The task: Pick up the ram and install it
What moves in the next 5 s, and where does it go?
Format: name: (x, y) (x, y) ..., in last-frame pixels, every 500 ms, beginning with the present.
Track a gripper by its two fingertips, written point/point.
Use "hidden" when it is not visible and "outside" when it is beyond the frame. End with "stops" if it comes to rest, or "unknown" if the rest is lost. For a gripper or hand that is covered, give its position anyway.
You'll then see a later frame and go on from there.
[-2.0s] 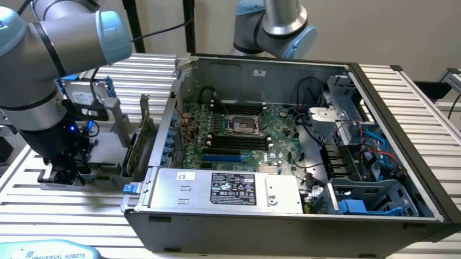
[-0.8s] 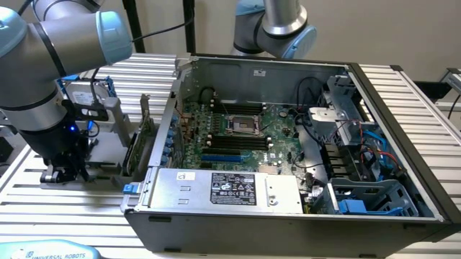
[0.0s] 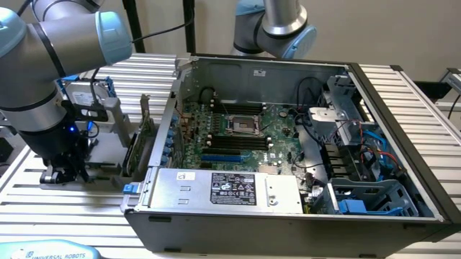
green RAM stick: (79, 178) (79, 178) (79, 179) (79, 179) (79, 179) (78, 178) (78, 177) (75, 173) (72, 169) (66, 164) (63, 159)
gripper: (82, 179)/(81, 181) (81, 181)/(80, 183) (81, 182)/(80, 183) (81, 181)/(80, 182) (81, 180)/(81, 182) (81, 179)/(80, 181) (80, 177)/(79, 179) (78, 175)/(78, 176) (75, 170)/(74, 171) (71, 163)/(70, 165) (68, 158)/(67, 159)

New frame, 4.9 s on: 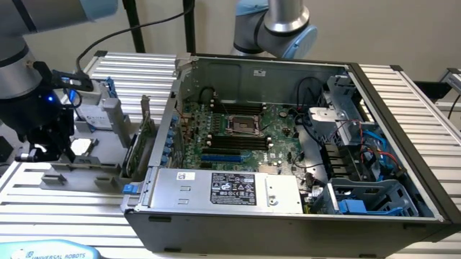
green RAM stick: (63, 160) (63, 155) (65, 148) (69, 141) (77, 134) (84, 127) (92, 119) (103, 116) (117, 115) (130, 114) (144, 113)
gripper: (69, 159)/(68, 160) (68, 153)/(67, 155) (71, 147)/(70, 149) (76, 140)/(75, 141) (81, 131)/(80, 133) (87, 122)/(87, 124) (99, 116)/(98, 118) (112, 114)/(111, 115) (126, 113)/(125, 114) (140, 113)/(139, 114) (153, 112)/(153, 114)

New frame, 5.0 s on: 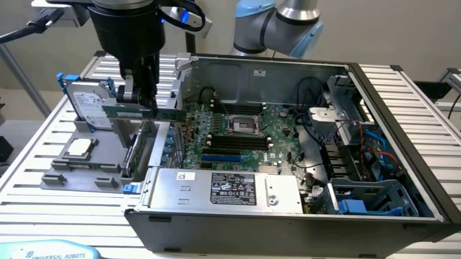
green RAM stick: (144, 113) (157, 112) (170, 112) (183, 111) (195, 109) (206, 108) (216, 106) (228, 101) (238, 98) (246, 97) (248, 97)
gripper: (153, 112)/(153, 114) (166, 111)/(165, 113) (178, 111)/(178, 112) (190, 110)/(190, 112) (202, 109)/(202, 110) (213, 107)/(213, 109) (222, 105)/(222, 106) (230, 101)/(230, 103) (243, 96)/(243, 97) (251, 96)/(251, 97) (252, 97)/(252, 99)

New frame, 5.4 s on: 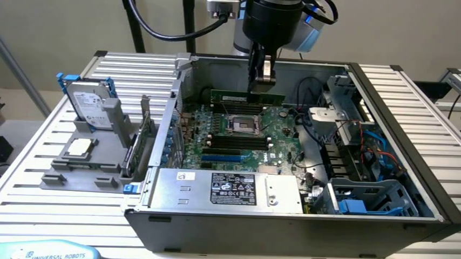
green RAM stick: (248, 98) (248, 98) (248, 98) (247, 99) (247, 100) (246, 101) (245, 103) (244, 106) (243, 110) (242, 113) (242, 116)
gripper: (252, 97)/(252, 99) (252, 97)/(252, 99) (252, 97)/(252, 99) (252, 97)/(252, 99) (251, 98)/(251, 100) (250, 99)/(250, 101) (250, 103)/(250, 104) (249, 106)/(249, 108) (247, 110)/(247, 111) (246, 113)/(246, 114) (246, 115)/(246, 117)

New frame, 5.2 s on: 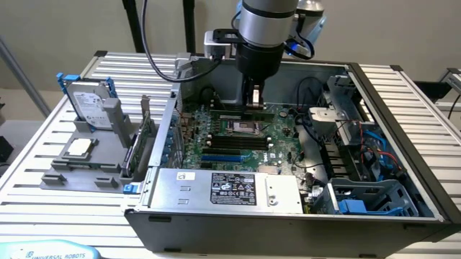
green RAM stick: (242, 117) (242, 119) (242, 121) (241, 124) (241, 126) (241, 129) (241, 132) (241, 135) stops
gripper: (245, 116)/(246, 117) (245, 118)/(245, 119) (244, 120)/(245, 121) (244, 123)/(244, 124) (244, 126)/(244, 127) (244, 129)/(244, 130) (244, 132)/(245, 133) (245, 134)/(245, 135) stops

